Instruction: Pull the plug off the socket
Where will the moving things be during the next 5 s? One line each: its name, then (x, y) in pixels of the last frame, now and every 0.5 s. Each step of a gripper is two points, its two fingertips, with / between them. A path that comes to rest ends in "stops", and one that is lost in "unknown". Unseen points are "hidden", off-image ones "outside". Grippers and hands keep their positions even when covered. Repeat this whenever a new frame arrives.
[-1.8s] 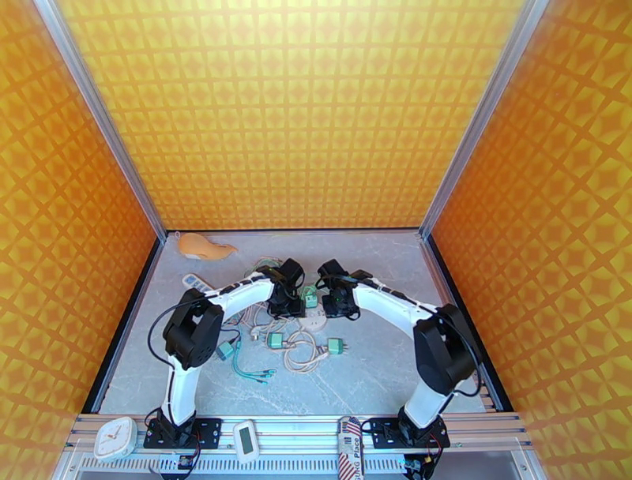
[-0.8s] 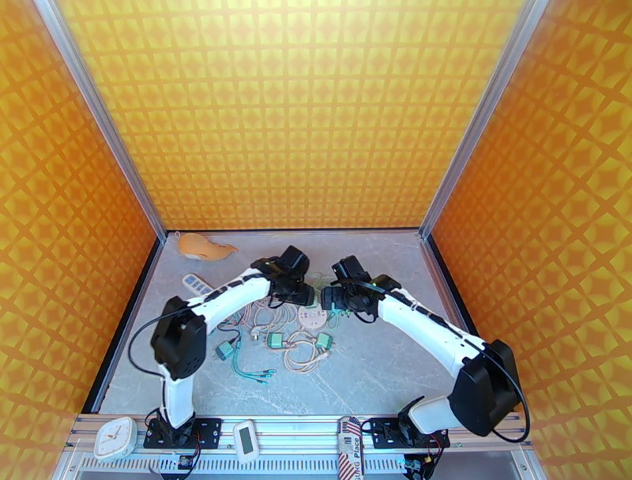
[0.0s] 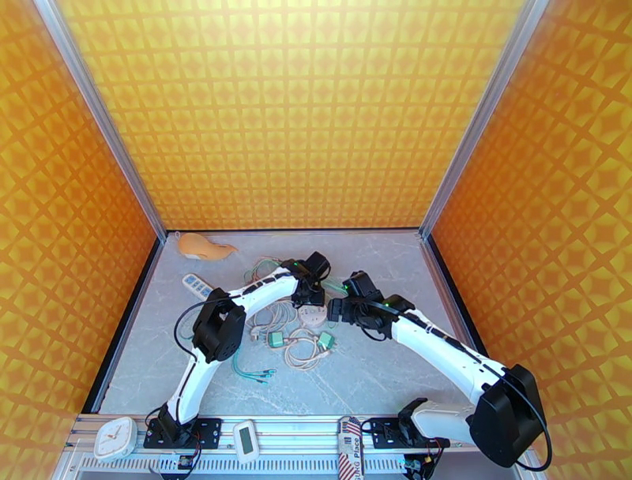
right gripper: (330, 318)/(337, 307) (327, 317)/(333, 306) (325, 320)/(324, 308) (324, 322)/(319, 310) stops

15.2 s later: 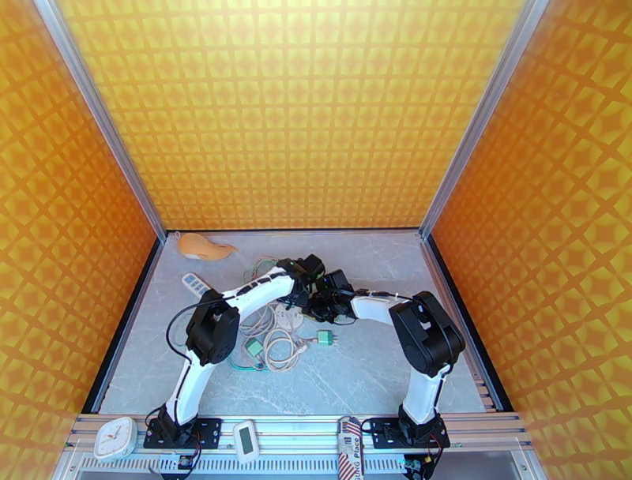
round pink socket: (288, 316) (288, 317) (296, 324) (293, 323) (293, 322) (293, 321) (299, 321) (301, 320) (298, 320) (294, 318) (290, 314)

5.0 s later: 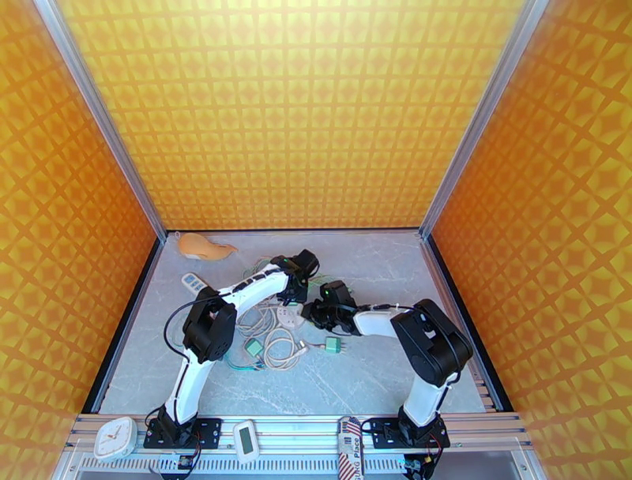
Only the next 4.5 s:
light green plug with green cable: (292, 299) (289, 298) (288, 297) (293, 297) (289, 280) (289, 276) (286, 282) stops
left gripper: (285, 300)/(299, 302) (283, 299)/(296, 300) (281, 298)/(295, 299) (286, 298)/(300, 300) (282, 281)/(295, 281) (277, 275)/(300, 273) (248, 272)/(269, 265) (207, 284)/(223, 278) (185, 296)/(204, 294) (185, 289)/(210, 292)
right gripper: (307, 321)/(301, 312) (306, 320)/(300, 311) (305, 319)/(299, 311) (304, 319)/(298, 311) (309, 318)/(304, 310) (318, 309)/(320, 300) (357, 303)/(378, 303) (382, 308)/(416, 312) (380, 307)/(417, 308) (368, 293)/(408, 295)

